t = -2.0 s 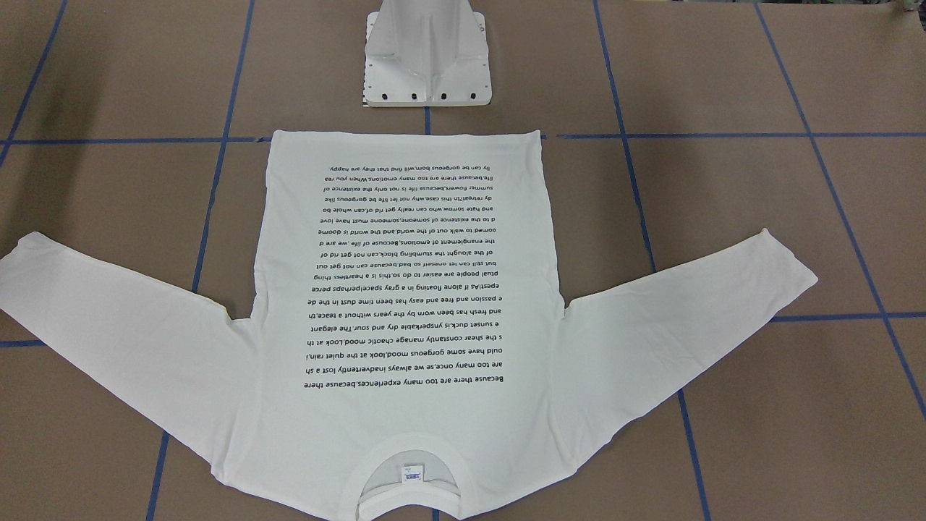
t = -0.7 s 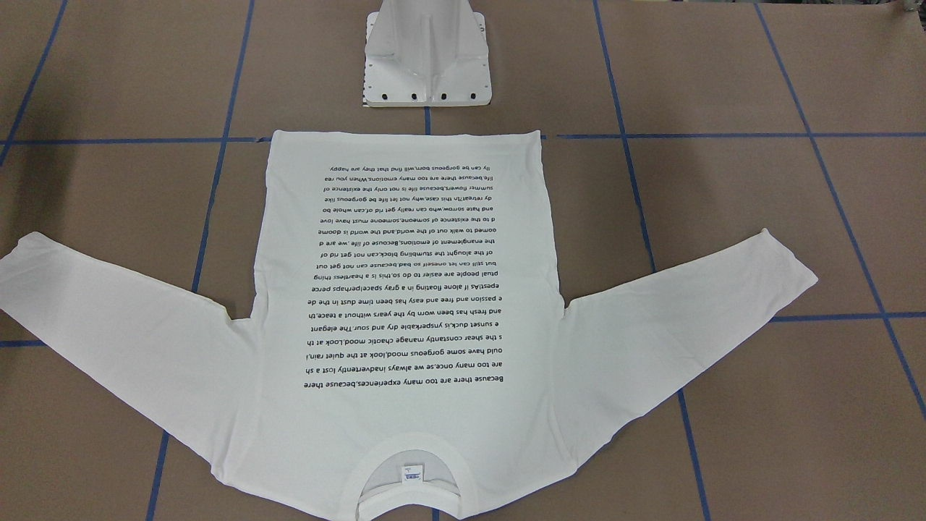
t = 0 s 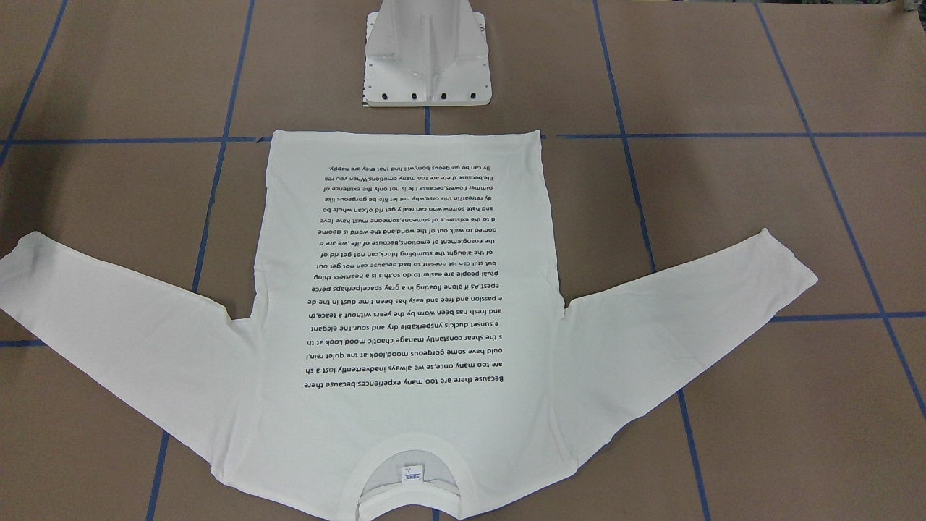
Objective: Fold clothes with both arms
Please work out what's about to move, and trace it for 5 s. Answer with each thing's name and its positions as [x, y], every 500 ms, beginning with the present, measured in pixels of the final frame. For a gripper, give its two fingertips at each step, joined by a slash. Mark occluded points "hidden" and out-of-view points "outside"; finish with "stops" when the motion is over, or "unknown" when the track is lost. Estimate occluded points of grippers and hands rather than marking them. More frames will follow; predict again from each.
white long-sleeve shirt with black text: [407, 333] [407, 333] [407, 333] [407, 333] [407, 333] [407, 333] [406, 333] [411, 333] [424, 335] [435, 336] [437, 335]
robot's right gripper: outside [2, 284]/outside [4, 283]/outside [4, 283]/outside outside outside outside [27, 267]/[25, 267] [164, 269]/[162, 269] [339, 301]/[337, 301] [462, 332]/[461, 332]

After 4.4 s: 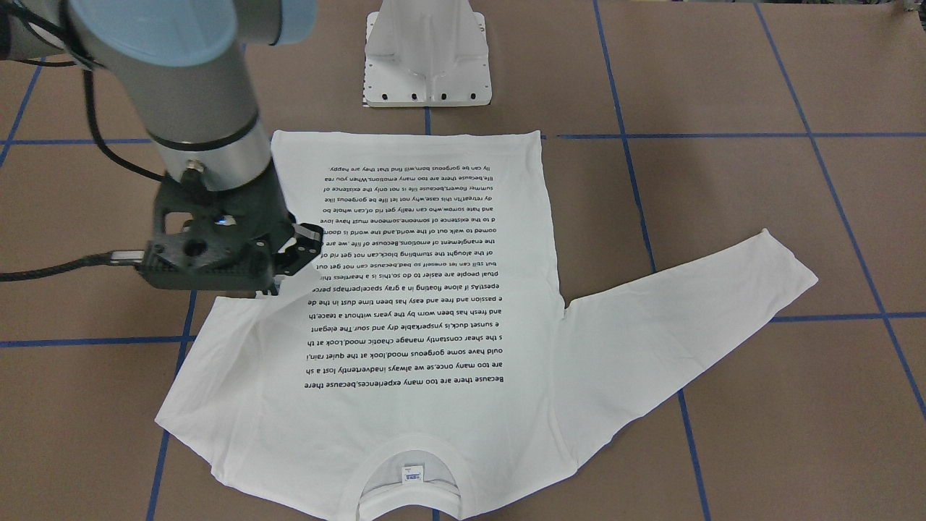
robot's left gripper: outside outside outside outside outside outside outside/[887, 230] [871, 235]/[818, 222] [822, 235]/[773, 224] [810, 243]/[764, 232] [789, 245]/[744, 232]
robot's right gripper: [288, 291]/[287, 291] [444, 327]/[442, 327] [494, 336]/[493, 337] [533, 343]/[513, 342] [553, 337]/[488, 339] [505, 340]/[434, 350] [412, 347]/[338, 357] [260, 333]/[187, 350] [143, 316]/[70, 336] [106, 288]/[35, 307] [100, 284]/[29, 304]

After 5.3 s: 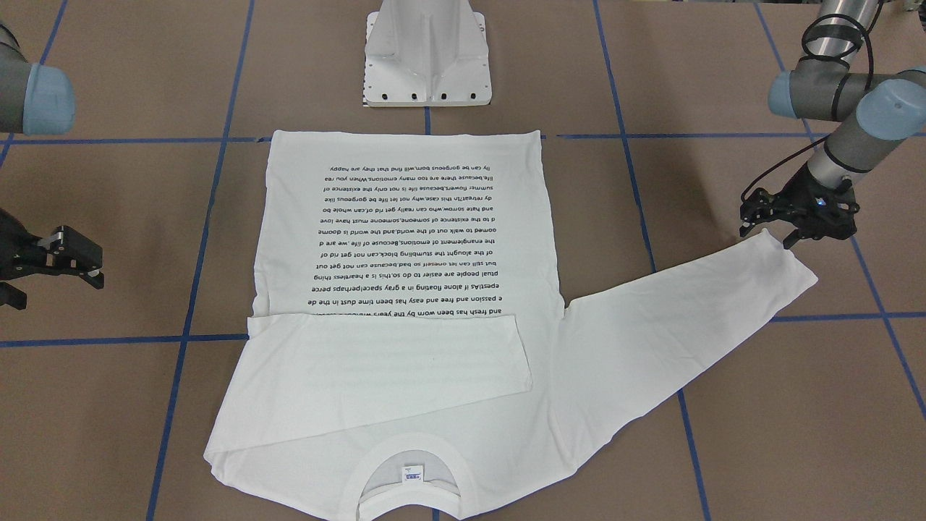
white long-sleeve shirt with black text: [440, 334] [440, 334] [440, 334] [438, 335] [435, 336] [432, 337] [426, 336] [416, 334] [406, 332] stops
robot's left gripper: [784, 246]/[741, 234] [767, 244]/[752, 239] [763, 242]/[756, 240] [759, 239]/[758, 239] [761, 256]/[760, 256] [720, 280]/[719, 279] [638, 277]/[636, 277] [476, 272]/[475, 272] [375, 262]/[373, 262] [346, 253]/[332, 250] [386, 248]/[330, 232]
robot's right gripper: [100, 284]/[28, 303] [100, 284]/[29, 303] [101, 284]/[30, 303] [95, 284]/[24, 302] [18, 267]/outside outside outside outside outside outside outside

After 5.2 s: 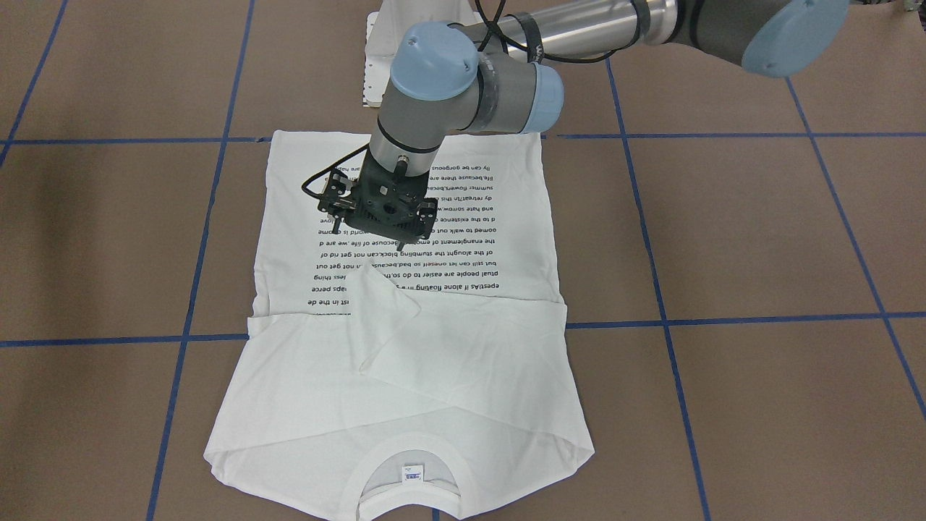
robot's left gripper: [419, 250]/[362, 234] [541, 272]/[483, 250] [655, 303]/[596, 273] [728, 313]/[668, 279] stops
robot's right gripper: outside [93, 249]/[19, 264] [268, 254]/[202, 265] [374, 284]/[316, 292] [427, 311]/[379, 316] [427, 309]/[391, 313] [428, 313]/[392, 317] [428, 310]/[397, 314] [424, 310]/[400, 314] stops

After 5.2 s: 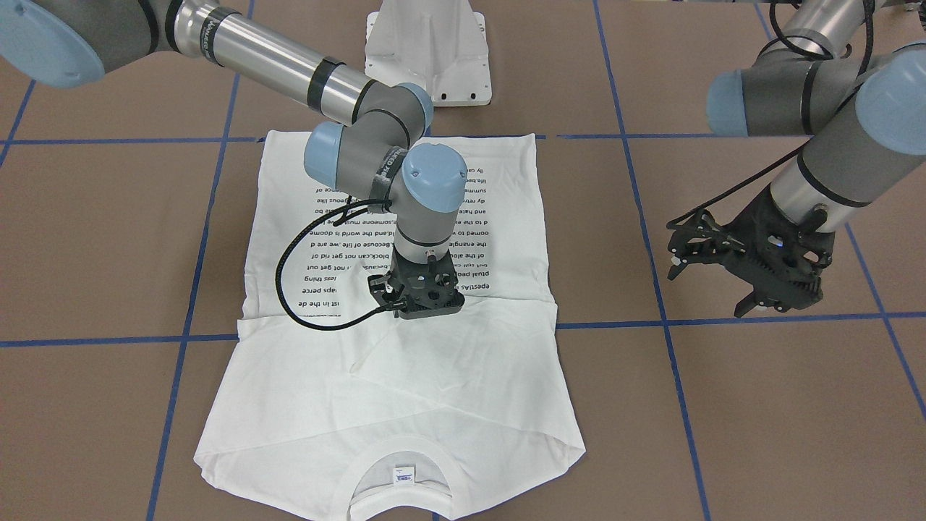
robot's left gripper: [733, 311]/[673, 277] [731, 311]/[671, 276] [730, 311]/[670, 276] [730, 311]/[670, 276] [729, 311]/[669, 276] [729, 311]/[669, 276] [729, 311]/[669, 276] [728, 294]/[667, 265] [694, 225]/[639, 203] [635, 183]/[591, 165] [577, 157]/[538, 146]
robot's right gripper: [418, 312]/[396, 315] [410, 312]/[389, 315] [406, 313]/[392, 315] [391, 312]/[390, 312] [343, 319]/[342, 319] [292, 331]/[291, 332] [285, 332]/[275, 334] [310, 309]/[255, 317] [295, 219]/[238, 224] [308, 158]/[258, 163] [301, 142]/[257, 148]

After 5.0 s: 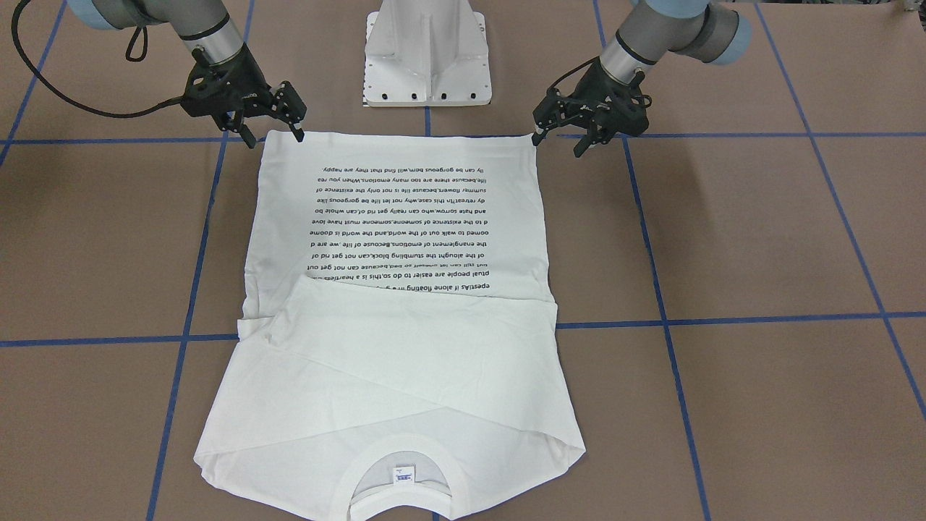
robot's left gripper: [573, 156]/[534, 145] [547, 149]/[513, 141] [543, 143]/[510, 135] [541, 143]/[509, 135] [535, 143]/[511, 137] [525, 144]/[517, 142] [521, 143]/[519, 143] [514, 137]/[513, 136] [510, 129]/[508, 129] stops

